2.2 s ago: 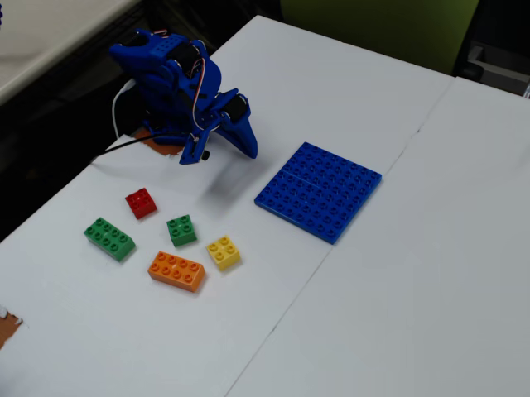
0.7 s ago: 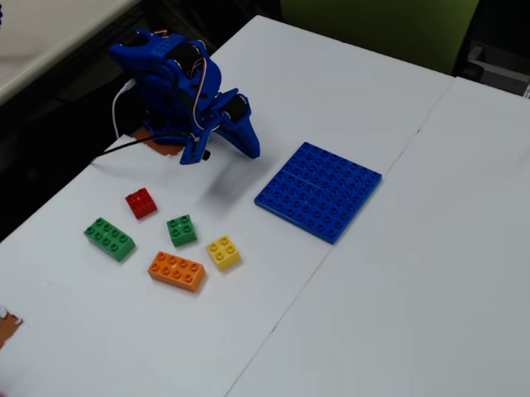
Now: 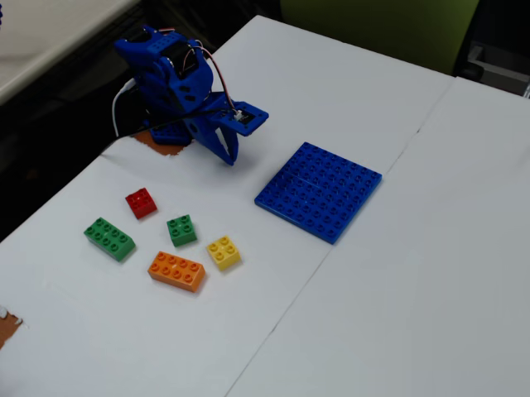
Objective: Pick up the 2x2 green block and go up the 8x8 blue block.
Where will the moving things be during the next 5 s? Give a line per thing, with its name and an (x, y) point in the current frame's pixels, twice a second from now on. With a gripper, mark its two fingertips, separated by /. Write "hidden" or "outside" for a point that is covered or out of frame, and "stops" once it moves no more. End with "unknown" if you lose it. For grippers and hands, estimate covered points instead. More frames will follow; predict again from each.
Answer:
green 2x2 block: (181, 230) (181, 230) (181, 230) hidden hidden hidden hidden (186, 160) (226, 91) (287, 35) (320, 93)
blue robot gripper: (231, 165)/(235, 160) (215, 142)/(220, 137) (187, 171)/(200, 164) (171, 209)/(193, 197) (167, 226)/(198, 211) (168, 234)/(198, 221) (166, 216)/(189, 206) (173, 165)/(197, 152) (213, 99)/(235, 80) (275, 49)/(292, 17) (308, 104)/(327, 79)

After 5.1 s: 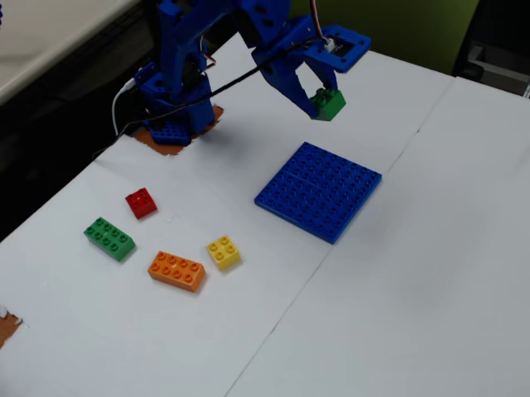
green 2x2 block: (327, 104) (322, 145) (315, 151) (315, 148) (315, 145) stops
blue robot gripper: (315, 115)/(334, 91) (311, 154)/(326, 133) (303, 160)/(320, 139) (303, 157)/(320, 136) stops

